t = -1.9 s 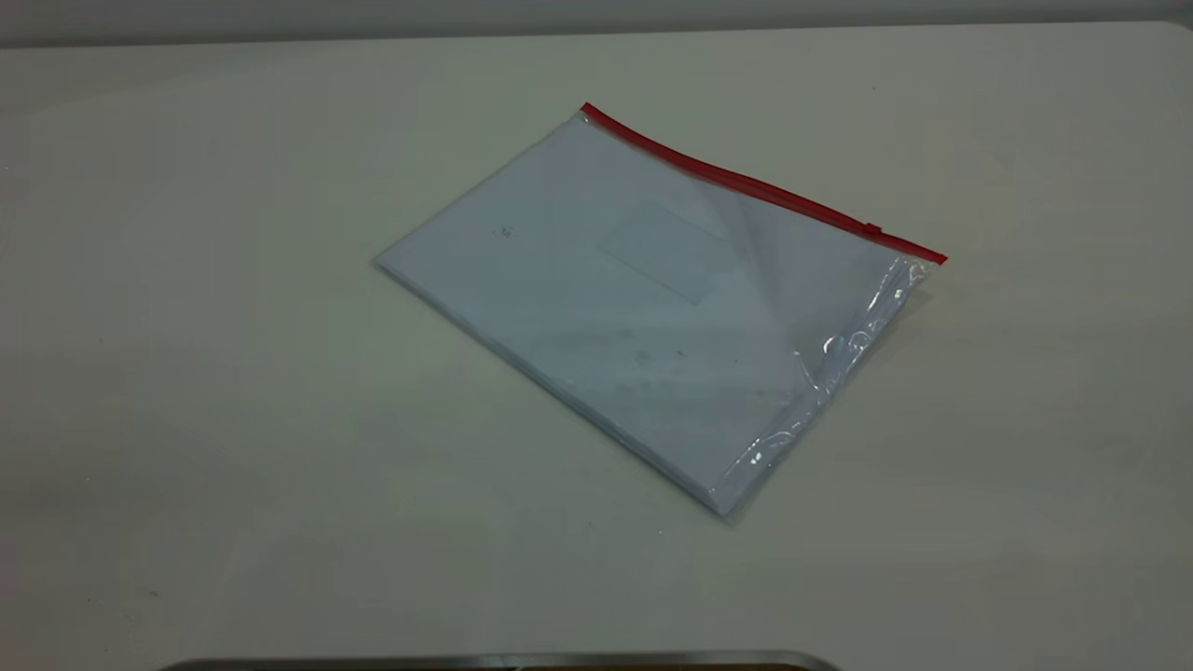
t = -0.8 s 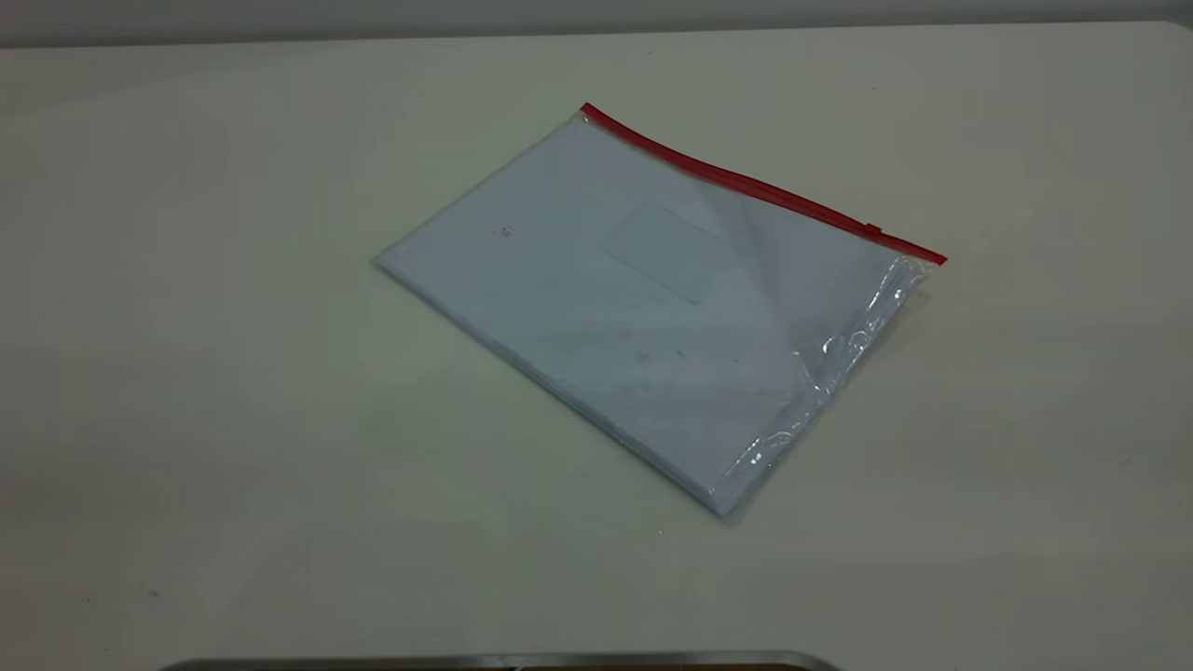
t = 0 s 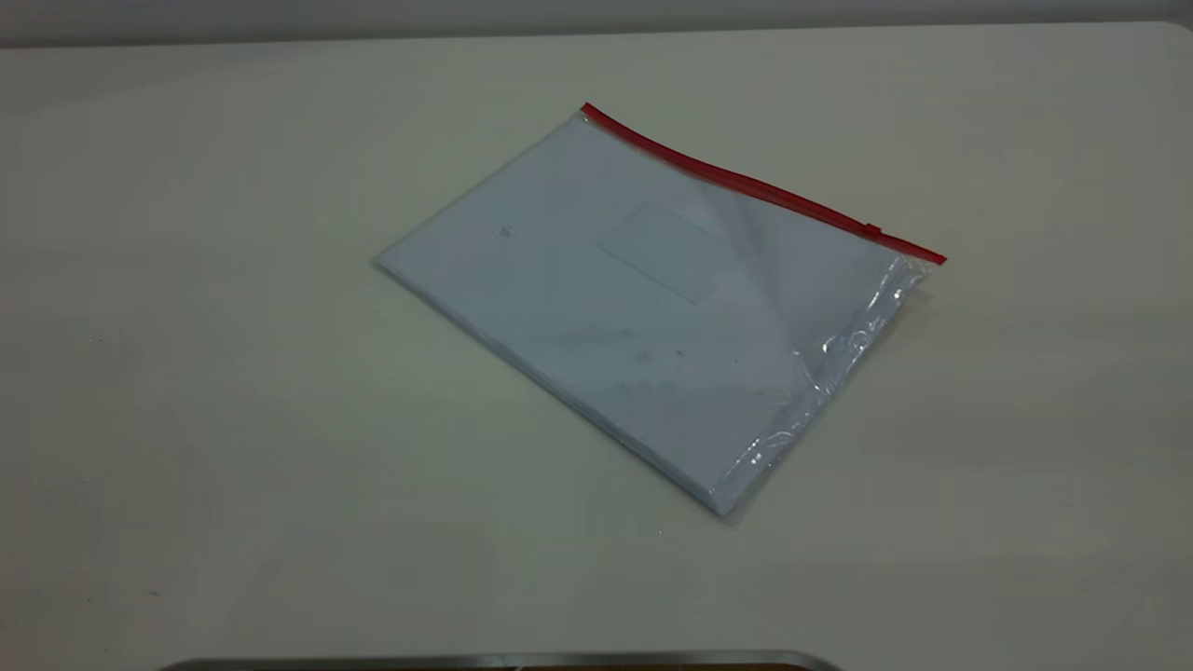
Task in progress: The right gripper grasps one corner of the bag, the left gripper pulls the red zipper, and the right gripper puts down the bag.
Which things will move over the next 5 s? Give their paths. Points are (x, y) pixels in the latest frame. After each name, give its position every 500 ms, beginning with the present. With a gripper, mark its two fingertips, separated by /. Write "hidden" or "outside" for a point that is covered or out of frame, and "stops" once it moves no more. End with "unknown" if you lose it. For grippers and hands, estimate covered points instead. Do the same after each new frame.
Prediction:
clear plastic bag with red zipper: (658, 296) (658, 296) (658, 296) (658, 296) (658, 296) (658, 296) (657, 295) (644, 280) (553, 281) (469, 306) (446, 322)
robot's left gripper: outside outside outside outside outside outside outside outside (311, 11)/(352, 36) (482, 68)/(499, 114) (557, 130)/(566, 177)
robot's right gripper: outside outside outside (947, 260)/(1010, 271) (917, 282)/(959, 298) (890, 277)/(926, 291) (854, 263)/(889, 275) (854, 250)/(856, 250) (739, 184)/(740, 182) (624, 212)/(625, 209) (611, 214)/(611, 211)

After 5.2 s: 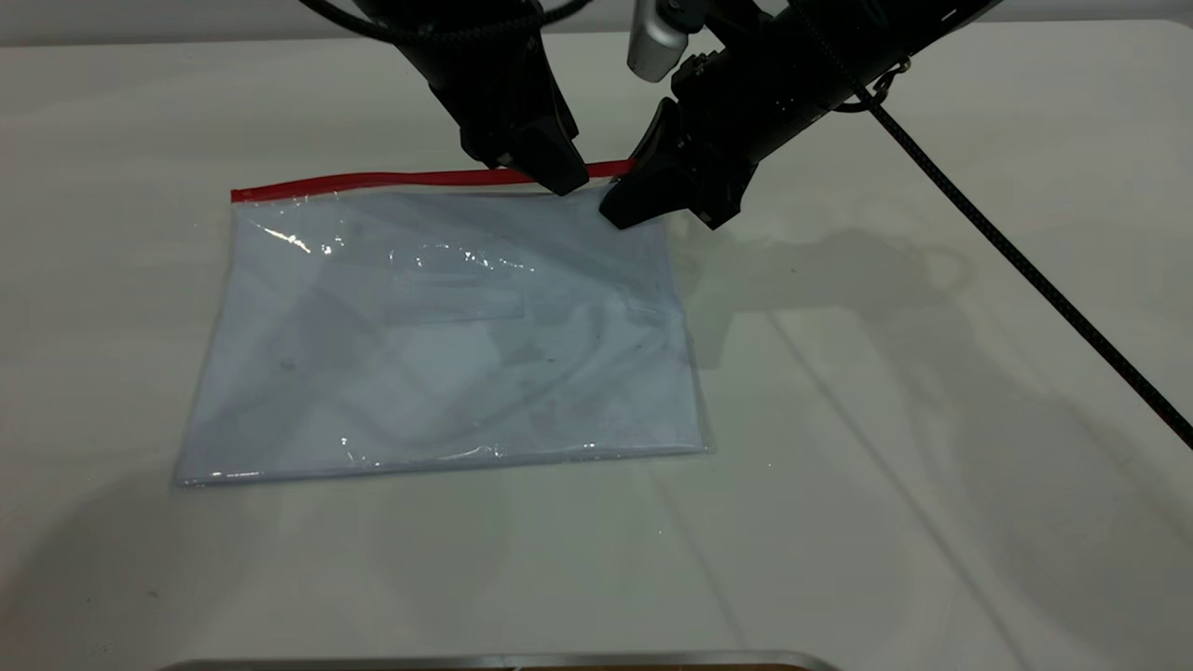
clear plastic bag with red zipper: (445, 322) (445, 322) (445, 322) (445, 322) (447, 321) (491, 315) (567, 310) (627, 304) (669, 308) (684, 314) (684, 315)
robot's left gripper: (569, 135)/(578, 182) (567, 142)/(578, 188) (574, 154)/(581, 179) (581, 162)/(585, 174) (583, 164)/(585, 170) (546, 156)/(548, 161) (443, 163)/(445, 167) (392, 181)/(393, 185) (369, 175)/(378, 197) outside outside
robot's right gripper: (611, 214)/(611, 211) (611, 214)/(611, 211) (611, 214)/(611, 211) (611, 214)/(611, 211) (613, 212)/(613, 209) (663, 183)/(664, 182) (745, 159)/(747, 158) (805, 146)/(808, 146) (827, 137)/(855, 135) outside outside

